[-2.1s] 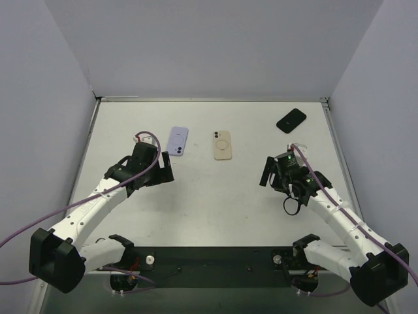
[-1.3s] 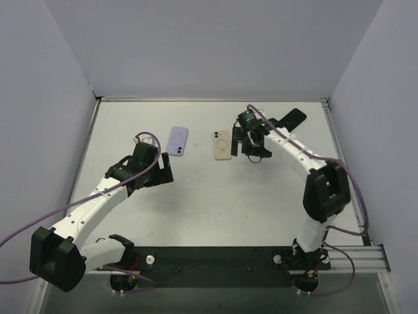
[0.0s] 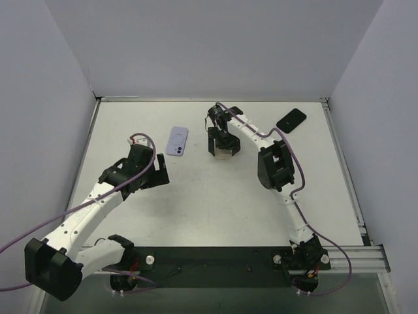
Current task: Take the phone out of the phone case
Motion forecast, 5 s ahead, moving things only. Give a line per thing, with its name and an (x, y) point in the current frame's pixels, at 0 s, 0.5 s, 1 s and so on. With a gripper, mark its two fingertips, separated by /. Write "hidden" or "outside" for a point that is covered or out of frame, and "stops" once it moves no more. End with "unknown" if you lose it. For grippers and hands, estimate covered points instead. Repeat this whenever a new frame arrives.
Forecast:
beige phone case: (223, 145) (223, 145) (223, 145) (223, 145) (223, 145) (224, 149) (233, 170) (231, 180) (231, 182) (228, 182) (218, 181)
teal phone with black screen: (223, 145) (223, 145) (223, 145) (223, 145) (223, 145) (224, 149) (233, 170) (231, 180) (231, 182) (228, 182) (218, 181)
robot's left gripper: (144, 183)/(166, 178) (160, 184)/(180, 180) (165, 174)/(185, 170) (164, 175)/(184, 170) (162, 175)/(182, 170) (161, 174)/(181, 169) (178, 182)/(195, 174) (203, 191)/(217, 181) (218, 182)/(228, 172) (229, 179)/(231, 177) (215, 174)/(217, 172)
robot's right gripper: (215, 156)/(232, 155) (223, 166)/(237, 166) (210, 148)/(230, 148) (214, 157)/(234, 157) (213, 156)/(232, 156) (215, 157)/(232, 157) (227, 182)/(245, 183) (223, 187)/(240, 190) (223, 190)/(240, 193) (223, 189)/(240, 192) (223, 185)/(244, 184)

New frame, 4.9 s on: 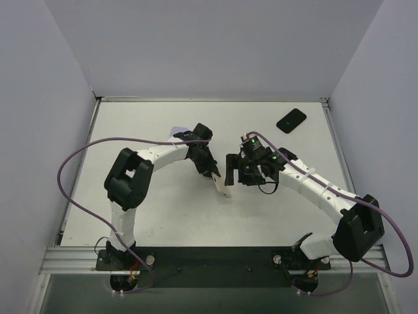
beige phone case: (219, 181) (216, 183) (212, 183) hidden (231, 169) (231, 166) (220, 158) (215, 156) (212, 155) stops
teal phone with black screen: (219, 181) (215, 183) hidden hidden (230, 169) (231, 165) (220, 158) (215, 155) (212, 154) stops
robot's left gripper: (217, 177)/(219, 175) (212, 179)/(214, 178) (207, 181)/(209, 180) (202, 182)/(217, 177) (202, 167)/(216, 157) (195, 164)/(205, 154) (210, 164)/(215, 153) (213, 158)/(216, 150) (215, 153)/(216, 152) stops
robot's right gripper: (226, 184)/(246, 184) (212, 190)/(232, 184) (208, 190)/(216, 187) (212, 190)/(215, 189) (224, 177)/(227, 177) (234, 171)/(236, 172) (224, 164)/(225, 165) (218, 161)/(218, 163) (217, 162)/(217, 164) (221, 166)/(221, 170) (221, 164)/(221, 166)

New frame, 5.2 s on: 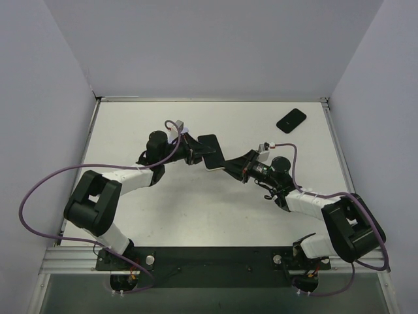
beige phone case: (212, 152) (212, 151) (213, 150) (214, 149) (207, 127) (198, 106) (197, 103) (201, 108) (205, 113) (209, 119) (208, 122)
teal phone with black screen: (212, 152) (212, 151) (213, 150) (214, 149) (207, 127) (198, 106) (197, 103) (201, 108) (205, 113) (209, 119) (208, 122)
robot's left gripper: (214, 152)/(215, 150) (208, 149)/(209, 143) (210, 146)/(210, 145) (210, 145)/(210, 143) (201, 120)/(200, 118) (193, 103)/(192, 102) (186, 95)/(185, 94) (192, 101)/(191, 100) (199, 107)/(198, 105) (204, 113)/(204, 112) (204, 114)/(204, 112)
robot's right gripper: (221, 163)/(221, 164) (222, 163)/(221, 165) (221, 164)/(221, 166) (224, 160)/(224, 162) (221, 132)/(220, 134) (218, 110)/(215, 113) (212, 99)/(209, 102) (219, 113)/(217, 115) (217, 120)/(217, 123) (216, 115)/(216, 118) (215, 116)/(215, 118)

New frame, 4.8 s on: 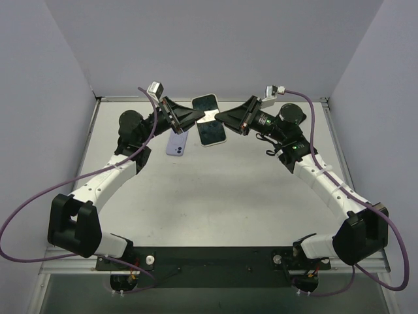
beige phone case: (209, 120) (206, 124) (203, 129) (201, 128) (199, 127) (196, 122) (190, 108) (187, 98) (187, 104) (186, 113) (190, 119)
teal phone with black screen: (209, 120) (206, 124) (203, 129) (201, 128) (199, 127) (196, 122) (190, 108) (187, 98) (187, 104) (186, 113) (190, 119)
robot's left gripper: (204, 114)/(204, 112) (205, 114)/(204, 111) (205, 113)/(204, 112) (202, 112)/(201, 111) (200, 111)/(200, 109) (198, 111)/(198, 109) (185, 93)/(184, 92) (179, 78)/(177, 77) (187, 84)/(185, 83) (189, 97)/(188, 96) (192, 102)/(191, 101)
robot's right gripper: (215, 116)/(216, 117) (212, 119)/(212, 121) (208, 123)/(208, 125) (217, 128)/(218, 135) (214, 136)/(214, 141) (213, 134)/(213, 136) (206, 112)/(204, 115) (204, 97)/(201, 100) (205, 110)/(205, 113) (196, 123)/(197, 126) (191, 127)/(192, 129)

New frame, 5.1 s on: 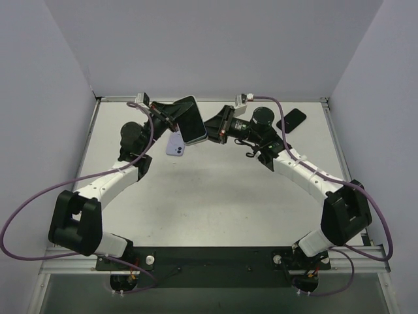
beige phone case: (191, 120) (210, 146) (219, 161) (231, 167) (242, 178) (242, 183) (237, 184) stops
teal phone with black screen: (191, 120) (210, 146) (219, 160) (231, 166) (241, 178) (241, 183) (235, 184) stops
robot's left gripper: (194, 105)/(193, 103) (216, 134)/(216, 131) (223, 162)/(224, 151) (222, 170)/(225, 159) (223, 174)/(231, 165) (222, 187)/(233, 179) (214, 191)/(225, 184) (212, 192)/(223, 185) (215, 192)/(225, 190) (221, 194)/(232, 194) (223, 191)/(232, 192)
robot's right gripper: (193, 129)/(194, 131) (213, 154)/(213, 156) (224, 171)/(225, 173) (235, 170)/(236, 171) (243, 181)/(245, 182) (245, 188)/(248, 188) (236, 190)/(239, 190) (235, 191)/(237, 191) stops

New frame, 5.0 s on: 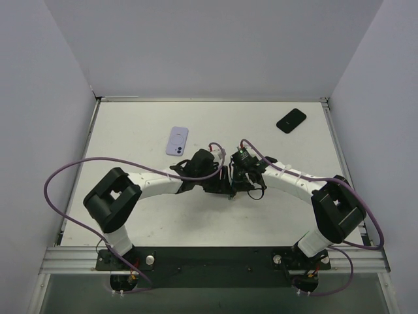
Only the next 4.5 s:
beige phone case: (235, 183) (234, 181) (241, 172) (277, 167) (299, 167) (303, 170) (308, 174) stops
teal phone with black screen: (233, 183) (229, 181) (227, 179) (220, 167) hidden hidden hidden hidden (219, 134) (219, 134)
robot's left gripper: (223, 191)/(232, 192) (224, 190)/(224, 190) (221, 187)/(221, 187) (216, 181)/(216, 181) (210, 151)/(210, 151) (209, 137)/(209, 138) (215, 137)/(215, 137) (210, 138)/(223, 145) (193, 136)/(210, 138) (196, 152)/(212, 153)
robot's right gripper: (233, 191)/(235, 191) (229, 189)/(232, 189) (239, 182)/(241, 183) (266, 167)/(269, 168) (308, 171)/(309, 173) (308, 166)/(316, 187) (304, 168)/(316, 190) (297, 148)/(313, 167) (289, 121)/(305, 137) (280, 118)/(295, 132)

